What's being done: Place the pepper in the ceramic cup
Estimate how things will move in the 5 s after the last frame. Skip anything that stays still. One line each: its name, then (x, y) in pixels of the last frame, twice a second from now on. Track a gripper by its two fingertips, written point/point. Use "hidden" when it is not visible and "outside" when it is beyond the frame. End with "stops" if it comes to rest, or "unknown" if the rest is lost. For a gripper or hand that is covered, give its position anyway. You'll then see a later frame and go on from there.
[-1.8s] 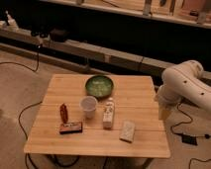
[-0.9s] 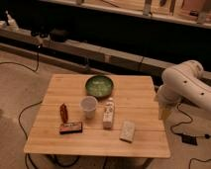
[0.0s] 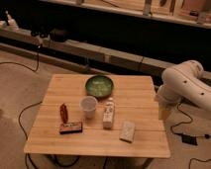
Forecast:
robot's right gripper: (162, 120)/(157, 100) (162, 120)/(157, 100) (163, 119)/(157, 100) (164, 96)/(156, 79) (139, 77)/(127, 65) (126, 79)/(112, 69) (124, 78)/(110, 68) (102, 71)/(85, 67) (83, 84)/(66, 87) (82, 86)/(66, 89) (77, 90)/(61, 94)

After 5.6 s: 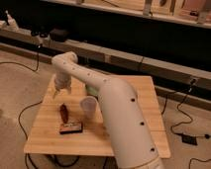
red pepper: (64, 113) (64, 113) (64, 113) (64, 113) (64, 114) (64, 114) (66, 112) (70, 104) (77, 97) (82, 96) (84, 97)
robot's right gripper: (69, 95)/(54, 100) (68, 96)/(53, 100) (68, 97)/(52, 102) (70, 102)/(55, 107) (70, 105)/(55, 110) (66, 108)/(59, 111) (65, 106)/(59, 108) (70, 96)/(64, 98) (81, 90)/(74, 91) (83, 85)/(76, 86) (90, 93)/(82, 94)

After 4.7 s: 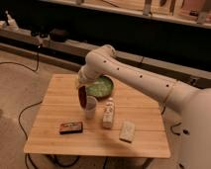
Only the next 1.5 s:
red pepper: (83, 97) (85, 97) (88, 98) (90, 99)
robot's right gripper: (85, 88)/(78, 89) (91, 94)/(84, 95) (93, 92)/(85, 93) (101, 89)/(81, 89)

